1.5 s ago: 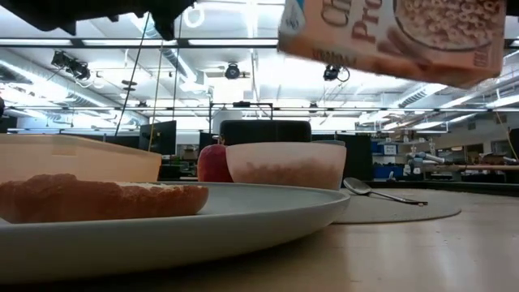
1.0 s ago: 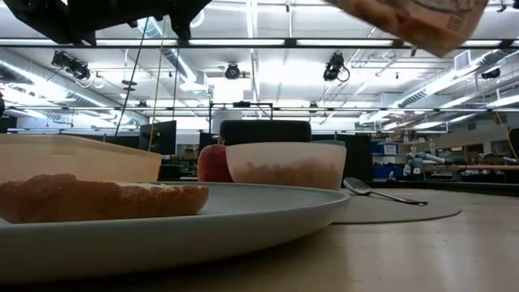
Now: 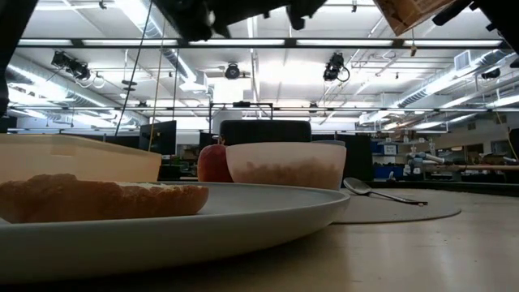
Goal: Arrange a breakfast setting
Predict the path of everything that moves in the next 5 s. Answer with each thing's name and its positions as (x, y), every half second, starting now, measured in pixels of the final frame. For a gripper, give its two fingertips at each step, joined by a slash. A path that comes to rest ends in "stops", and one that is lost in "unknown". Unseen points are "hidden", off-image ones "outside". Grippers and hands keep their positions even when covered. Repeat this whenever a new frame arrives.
Cheerios Protein cereal box: (403, 0) (359, 10) (315, 19) (272, 29) (183, 56) (162, 75) (141, 94) (119, 114) (122, 113) (122, 109) (126, 107)
robot's left gripper: outside outside outside (257, 1)/(257, 0) (173, 41)/(174, 41) (139, 88)/(140, 88) (137, 105)/(137, 105) (110, 113)/(110, 113) (105, 115)/(117, 116) (113, 87)/(136, 88) (122, 54)/(144, 54)
robot's right gripper: outside outside outside outside/(390, 24) outside/(390, 26) outside/(389, 26) outside/(389, 27) (400, 4)/(387, 32) (398, 8)/(386, 36) stops

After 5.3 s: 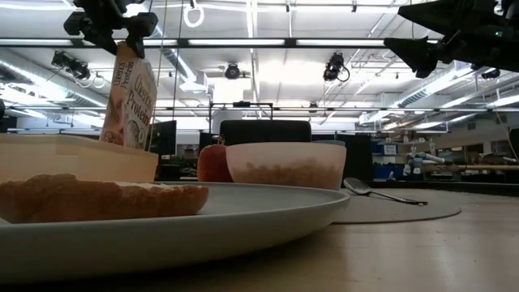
robot's left gripper: (121, 55)/(143, 56) (120, 59)/(144, 59) (120, 55)/(145, 55) (129, 21)/(152, 16) outside outside outside outside (189, 69)/(186, 57) (149, 75)/(142, 66) (133, 66)/(121, 56)
robot's right gripper: (397, 13)/(384, 41) (397, 14)/(383, 42) (397, 14)/(383, 43) (397, 14)/(383, 43) (405, 6)/(386, 32) (403, 9)/(388, 29) (400, 13)/(387, 32) (398, 36)/(388, 49) (404, 61)/(400, 65) (405, 75)/(403, 77) (402, 76)/(402, 76)

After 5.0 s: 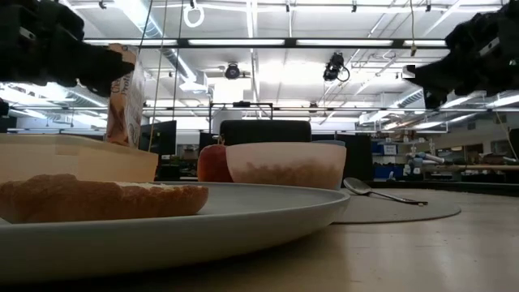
robot's left gripper: (134, 68)/(123, 59) (132, 63)/(120, 52) (132, 67)/(119, 57) (132, 59)/(120, 49) stops

